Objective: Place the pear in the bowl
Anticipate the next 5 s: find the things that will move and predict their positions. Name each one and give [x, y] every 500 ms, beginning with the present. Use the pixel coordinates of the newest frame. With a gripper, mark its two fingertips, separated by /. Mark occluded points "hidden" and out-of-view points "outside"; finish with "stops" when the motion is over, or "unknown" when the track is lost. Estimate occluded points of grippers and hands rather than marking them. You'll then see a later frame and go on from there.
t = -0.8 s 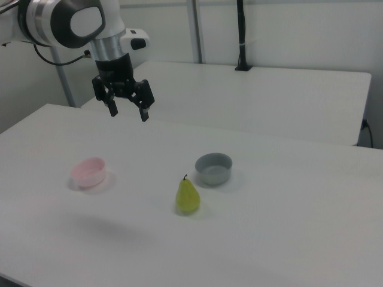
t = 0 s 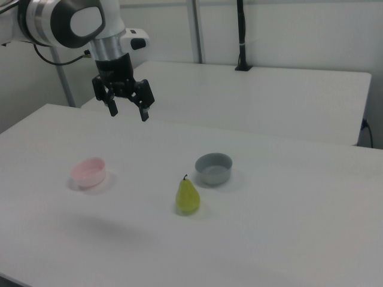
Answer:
green pear: [187, 197] [187, 197] [187, 197] [187, 197] [187, 196] [187, 194] [187, 193] [168, 170] [149, 145] [129, 121] [113, 131]
gripper: [146, 120]/[117, 115] [147, 120]/[118, 117] [170, 133]/[138, 135] [201, 170]/[171, 170] [203, 186]/[175, 183] [199, 196]/[175, 193] [197, 195]/[177, 193] [188, 167]/[168, 165] [170, 133]/[148, 131] [142, 121]/[122, 119] [105, 125]/[87, 124]

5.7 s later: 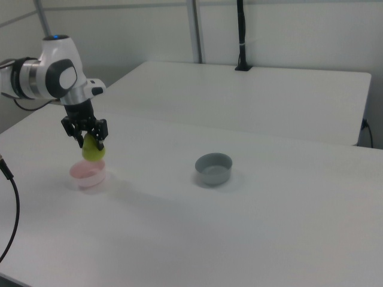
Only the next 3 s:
green pear: [93, 148] [88, 157] [85, 163] [85, 165] stops
gripper: [101, 148]/[84, 147] [93, 158]/[77, 157] [94, 164]/[78, 162] [99, 160]/[76, 158] [107, 139]/[83, 136] [131, 118]/[108, 112] [155, 117]/[127, 112]

